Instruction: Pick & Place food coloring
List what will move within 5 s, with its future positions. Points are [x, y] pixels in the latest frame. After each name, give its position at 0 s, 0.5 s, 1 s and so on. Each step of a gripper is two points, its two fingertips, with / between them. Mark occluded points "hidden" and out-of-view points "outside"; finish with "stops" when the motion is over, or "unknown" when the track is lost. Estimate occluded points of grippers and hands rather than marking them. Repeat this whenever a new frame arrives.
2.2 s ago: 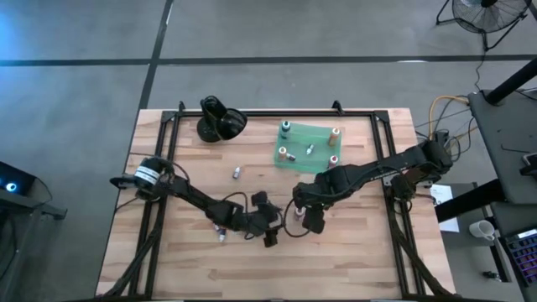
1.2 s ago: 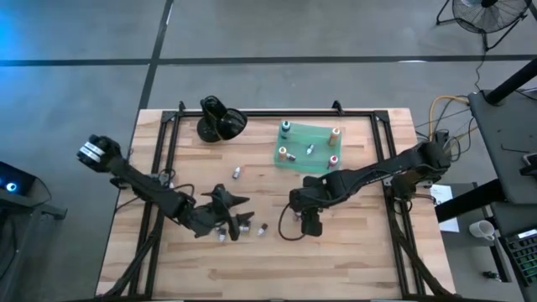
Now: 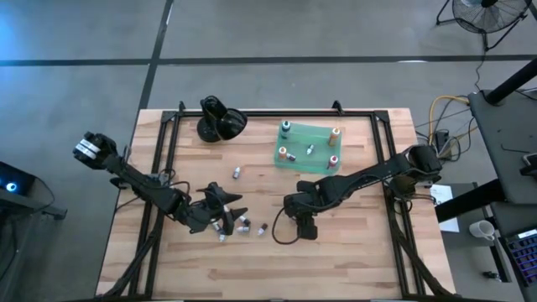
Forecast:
robot's left gripper: [242, 198]/[248, 208] [242, 197]/[248, 207] [241, 196]/[247, 206] [242, 196]/[248, 205] [238, 189]/[246, 196] [236, 183]/[245, 188] [245, 186]/[252, 193] [231, 176]/[240, 183] [233, 168]/[244, 173] [237, 170]/[241, 172] [271, 138]/[272, 139]
robot's right gripper: [297, 221]/[297, 212] [294, 219]/[294, 209] [292, 212]/[293, 206] [294, 157]/[297, 151] [304, 130]/[308, 126] [298, 133]/[302, 129] [295, 129]/[301, 122] [296, 129]/[303, 121] [309, 150]/[316, 141] [311, 150]/[319, 141] [327, 139]/[337, 130]

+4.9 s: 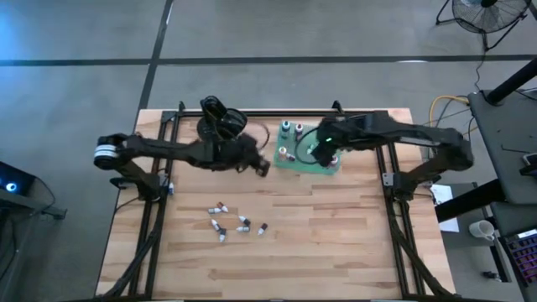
small green food coloring bottle: hidden [315, 157] hidden hidden [325, 146] [325, 146] [325, 146] [325, 146] [325, 146] [325, 146] hidden
robot's left gripper: [261, 152]/[263, 153] [294, 137]/[299, 141] [267, 141]/[273, 156] [202, 178]/[211, 189] [177, 183]/[186, 194] [192, 187]/[199, 200] [193, 187]/[199, 200] [195, 188]/[201, 201] [197, 188]/[203, 201] [202, 191]/[208, 204] [208, 195]/[214, 207]
robot's right gripper: [322, 143]/[330, 134] [341, 139]/[351, 132] [331, 145]/[340, 138] [302, 175]/[307, 165] [262, 205]/[264, 194] [261, 222]/[261, 211] [271, 234]/[266, 223] [268, 235]/[261, 225] [266, 232]/[262, 225] [270, 182]/[270, 179] [308, 143]/[313, 139]

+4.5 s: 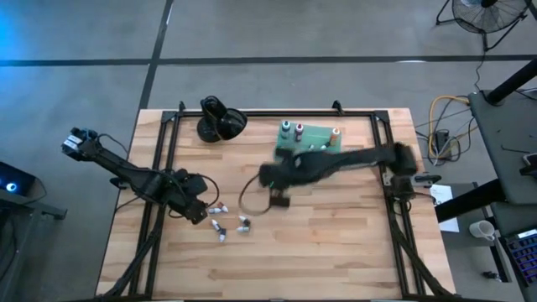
small dark food coloring bottle: [245, 221] [245, 221] [245, 221] [245, 221] hidden hidden hidden [313, 138] hidden [313, 138] [313, 138]
robot's left gripper: [202, 191]/[208, 204] [208, 195]/[214, 207] [217, 193]/[222, 206] [239, 204]/[237, 218] [250, 215]/[248, 223] [271, 193]/[270, 195] [300, 119]/[303, 130] [268, 153]/[269, 166] [233, 197]/[235, 208] [213, 214]/[216, 223] [209, 220]/[211, 229]
robot's right gripper: [270, 182]/[270, 179] [308, 143]/[313, 139] [306, 128]/[312, 121] [308, 153]/[314, 145] [309, 157]/[313, 150] [318, 157]/[322, 151] [322, 149]/[327, 144] [319, 152]/[323, 146] [272, 187]/[275, 181] [254, 233]/[254, 227] [241, 236]/[241, 228]

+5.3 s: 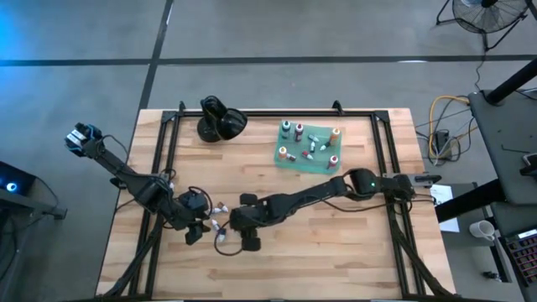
robot's left gripper: [209, 220]/[211, 230] [209, 220]/[211, 229] [209, 219]/[211, 229] [211, 216]/[213, 226] [211, 215]/[213, 225] [210, 218]/[213, 227] [183, 188]/[191, 196] [177, 179]/[187, 181] [181, 188]/[191, 185] [176, 189]/[184, 182] [171, 190]/[179, 183]
robot's right gripper: [239, 231]/[238, 221] [246, 232]/[246, 223] [247, 220]/[247, 218] [285, 149]/[287, 145] [302, 131]/[307, 125] [305, 109]/[310, 104] [301, 126]/[306, 121] [287, 141]/[292, 136] [279, 145]/[283, 140] stops

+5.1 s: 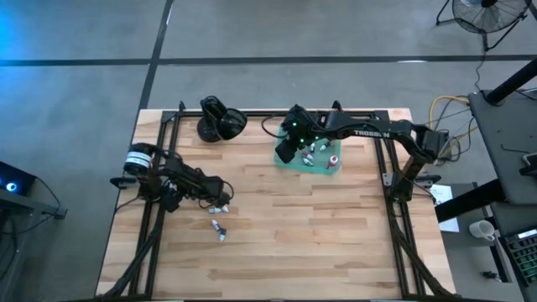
robot's left gripper: [171, 190]/[179, 183] [171, 191]/[178, 184] [198, 186]/[205, 179] [198, 154]/[207, 150] [195, 150]/[205, 148] [180, 149]/[190, 147] [174, 148]/[184, 146] [168, 152]/[178, 153] [177, 149]/[187, 150] [180, 151]/[190, 151] [177, 149]/[187, 148]
robot's right gripper: [280, 149]/[284, 145] [281, 153]/[285, 150] [284, 157]/[288, 153] [284, 157]/[288, 153] [278, 156]/[281, 152] [265, 147]/[268, 145] [262, 164]/[264, 161] stops

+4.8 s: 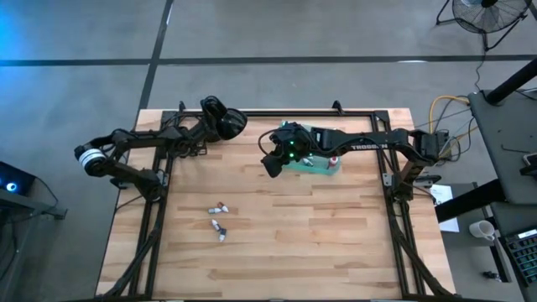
robot's left gripper: [179, 150]/[188, 149] [177, 150]/[186, 149] [178, 149]/[188, 148] [183, 149]/[186, 149] [187, 159]/[189, 159] [218, 163]/[219, 163] [273, 150]/[274, 152] [299, 132]/[302, 134] [294, 113]/[298, 117] [275, 137]/[277, 142] [238, 171]/[239, 177]
robot's right gripper: [261, 161]/[263, 159] [261, 161]/[263, 159] [262, 162]/[264, 160] [263, 163]/[265, 160] [262, 163]/[264, 160] [269, 145]/[270, 142] [298, 128]/[301, 125] [321, 124]/[324, 122] [324, 127]/[327, 125] [316, 144]/[318, 141] [287, 177]/[288, 174]

